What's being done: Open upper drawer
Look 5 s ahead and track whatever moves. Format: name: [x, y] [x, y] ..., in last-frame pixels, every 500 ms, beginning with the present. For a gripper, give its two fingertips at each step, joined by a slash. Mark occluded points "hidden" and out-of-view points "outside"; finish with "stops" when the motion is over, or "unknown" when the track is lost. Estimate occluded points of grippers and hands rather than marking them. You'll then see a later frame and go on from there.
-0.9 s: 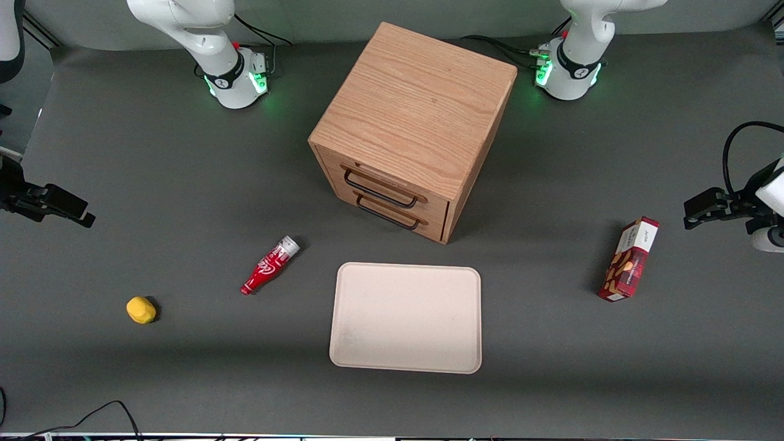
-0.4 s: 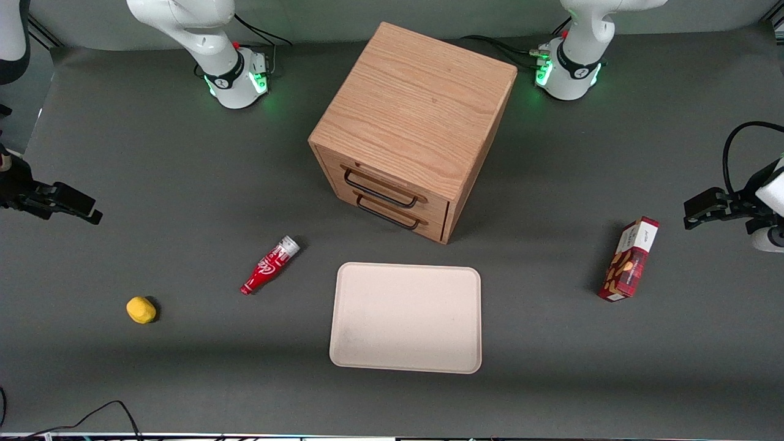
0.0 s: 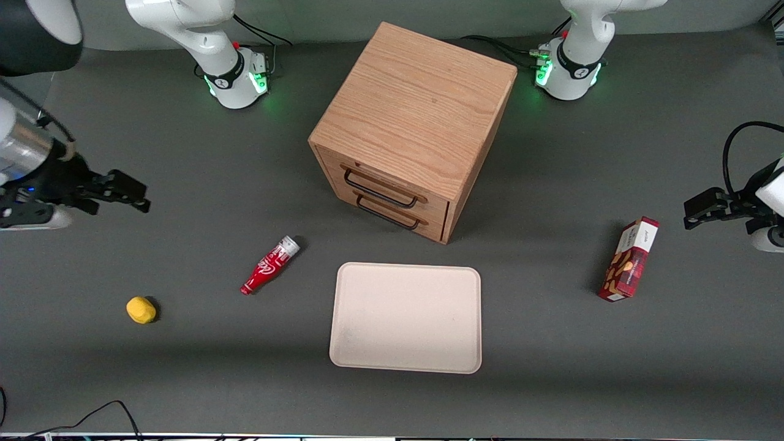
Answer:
wooden upper drawer with black handle: [403, 147] [403, 147] [403, 147] [403, 147] [403, 147] [403, 147] [403, 147] [403, 147] [395, 163] [383, 185] [370, 209]
gripper: [103, 210]/[150, 208] [182, 200]/[231, 187] [270, 193]/[313, 171] [314, 212]/[347, 181] [335, 219]/[362, 185] [354, 222]/[377, 188] [360, 225]/[381, 192] [363, 228]/[382, 194] [357, 251]/[375, 217] [340, 283]/[359, 247] [313, 319]/[338, 283]

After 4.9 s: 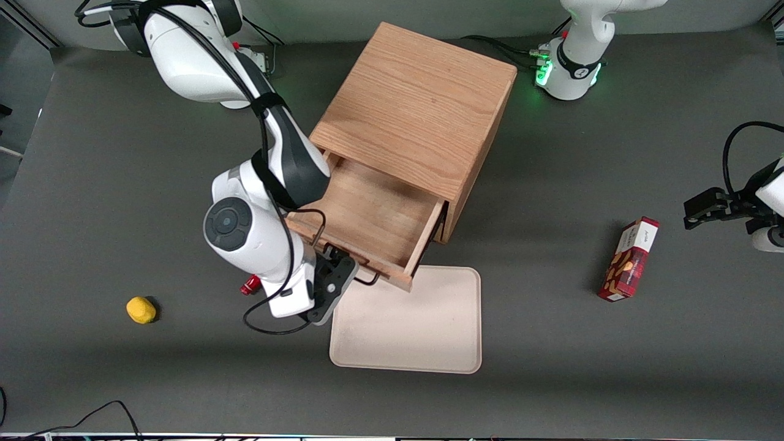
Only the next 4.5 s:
wooden upper drawer with black handle: [372, 205] [364, 221] [359, 230] stops
gripper: [322, 309]/[345, 274] [299, 333]/[325, 298] [297, 333]/[324, 298] [279, 324]/[306, 291] [266, 306]/[299, 277] [209, 281]/[252, 262] [117, 253]/[165, 250] [80, 209]/[121, 222] [69, 190]/[108, 205] [58, 189]/[97, 207]

